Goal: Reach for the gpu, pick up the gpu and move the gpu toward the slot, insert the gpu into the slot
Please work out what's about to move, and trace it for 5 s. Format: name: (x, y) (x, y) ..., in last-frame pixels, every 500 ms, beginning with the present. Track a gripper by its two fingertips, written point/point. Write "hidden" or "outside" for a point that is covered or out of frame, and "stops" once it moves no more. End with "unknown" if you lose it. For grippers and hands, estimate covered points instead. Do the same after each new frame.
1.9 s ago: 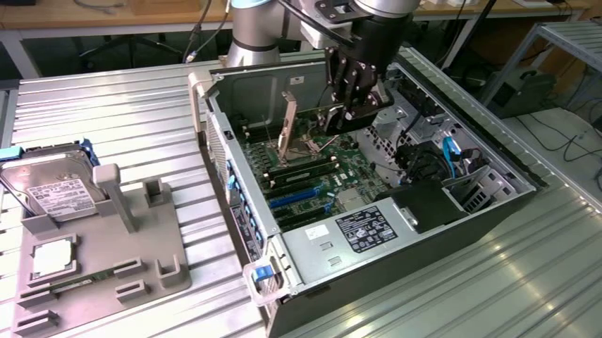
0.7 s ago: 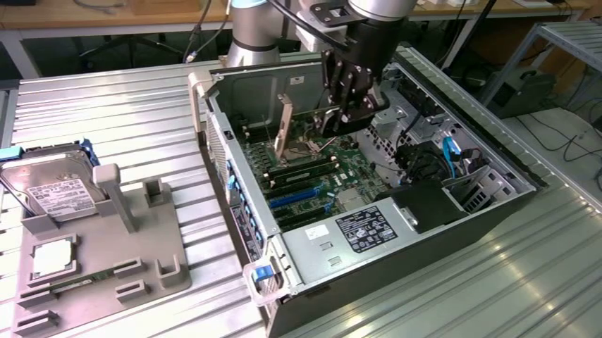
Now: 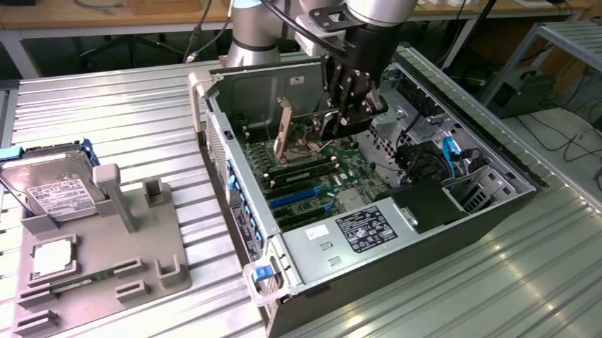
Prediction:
graphics card with metal bracket: (326, 127) (325, 128) (323, 131) (320, 135) (317, 140) (312, 150) (308, 161) (305, 166) stops
gripper: (333, 121)/(339, 129) (333, 122)/(339, 130) (331, 124)/(336, 132) (330, 125)/(335, 134) (324, 136)/(329, 144) (317, 153)/(321, 161) (312, 161)/(317, 169) (311, 162)/(316, 171) stops

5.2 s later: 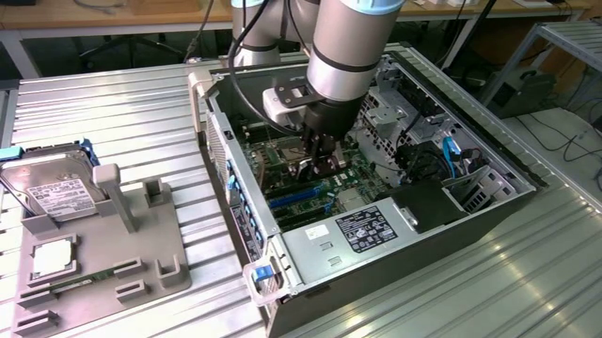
graphics card with metal bracket: (302, 170) (301, 172) (300, 174) (299, 175) (297, 177) (297, 178) stops
gripper: (310, 166)/(314, 174) (309, 167)/(313, 176) (308, 169)/(313, 178) (306, 171)/(310, 179) (306, 173)/(310, 181) (305, 173)/(309, 182) (305, 175)/(309, 183) stops

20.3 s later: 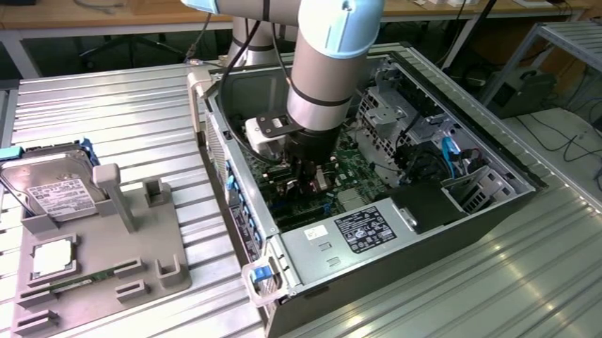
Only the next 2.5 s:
gripper: (294, 187)/(298, 195) (294, 186)/(299, 194) (296, 176)/(302, 188) (298, 169)/(304, 181) (301, 174)/(302, 176) (301, 175)/(301, 175)

